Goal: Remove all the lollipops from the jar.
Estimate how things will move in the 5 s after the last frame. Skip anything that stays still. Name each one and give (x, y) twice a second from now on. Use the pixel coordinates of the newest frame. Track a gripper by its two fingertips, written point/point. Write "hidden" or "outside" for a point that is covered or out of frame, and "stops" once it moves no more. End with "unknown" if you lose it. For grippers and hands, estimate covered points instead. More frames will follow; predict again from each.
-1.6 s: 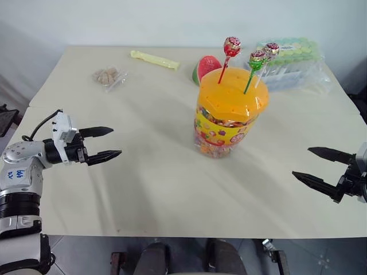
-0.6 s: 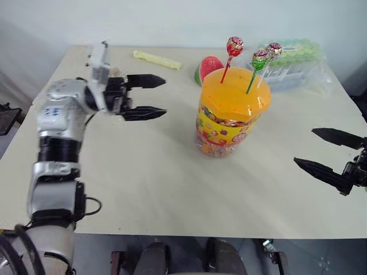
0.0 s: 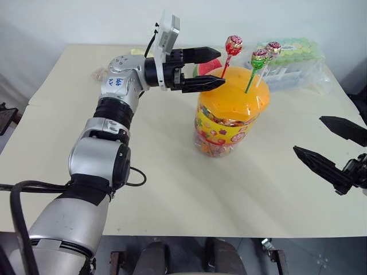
red lollipop: (231, 55) (233, 35) (236, 15) (151, 74) (96, 145) (90, 142) (87, 140) stops
purple lollipop with white stick: (268, 60) (268, 60) (268, 60) (268, 60) (268, 60) (268, 60) (264, 59) (260, 57) stops
green lollipop: (255, 66) (255, 66) (255, 66) (255, 66) (255, 66) (255, 66) (252, 65) (249, 62) stops
left gripper: (221, 54)/(226, 81) (228, 39)/(231, 54) (234, 24)/(236, 27) (148, 83)/(150, 86) (97, 145)/(99, 149) (110, 117)/(118, 129) (135, 87)/(140, 111) (150, 84)/(148, 115) (150, 95)/(147, 127) (150, 92)/(148, 125) (152, 89)/(150, 121)
right gripper: (319, 119)/(293, 147) (328, 110)/(300, 138) (337, 102)/(307, 129) (323, 100)/(298, 129) (309, 98)/(288, 126) (310, 97)/(289, 125) (290, 81)/(270, 106) (262, 65)/(244, 87) (256, 65)/(239, 87) (258, 69)/(244, 90) (258, 68)/(245, 85)

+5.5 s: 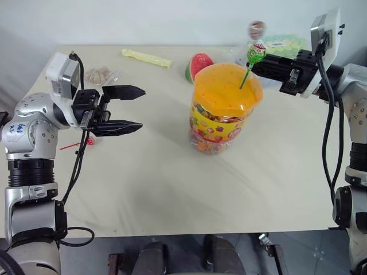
purple lollipop with white stick: (256, 42) (277, 76) (311, 122) (317, 148) (304, 160) (307, 161) stops
green lollipop: (253, 61) (252, 61) (252, 61) (252, 61) (252, 61) (252, 61) (253, 61) (253, 61) (253, 54) (287, 25) (314, 59)
left gripper: (146, 92)/(143, 125) (143, 98)/(139, 129) (141, 103)/(137, 133) (133, 105)/(126, 139) (128, 103)/(123, 136) (123, 92)/(121, 123) (120, 83)/(121, 112) (118, 82)/(120, 110) (117, 82)/(120, 110) (118, 81)/(120, 110) (121, 86)/(122, 114)
right gripper: (253, 60)/(249, 66) (282, 94)/(279, 97) (316, 135)/(314, 137) (318, 159)/(317, 160) (302, 168)/(299, 170) (308, 129)/(289, 142) (279, 89)/(262, 112) (244, 77)/(236, 94) (238, 70)/(234, 77) (275, 36)/(272, 40) (306, 67)/(303, 70)

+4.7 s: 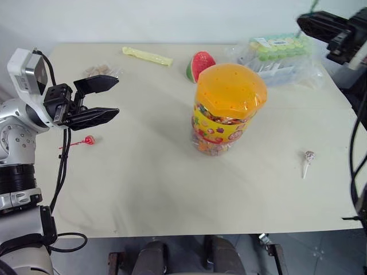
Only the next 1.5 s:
green lollipop: (309, 9) (317, 93) (311, 124) (302, 117)
left gripper: (119, 80)/(120, 110) (121, 90)/(123, 117) (121, 101)/(126, 123) (120, 108)/(127, 128)
right gripper: (300, 17)/(296, 21) (310, 101)/(307, 103) (309, 138)/(299, 139) (300, 138)/(282, 145)

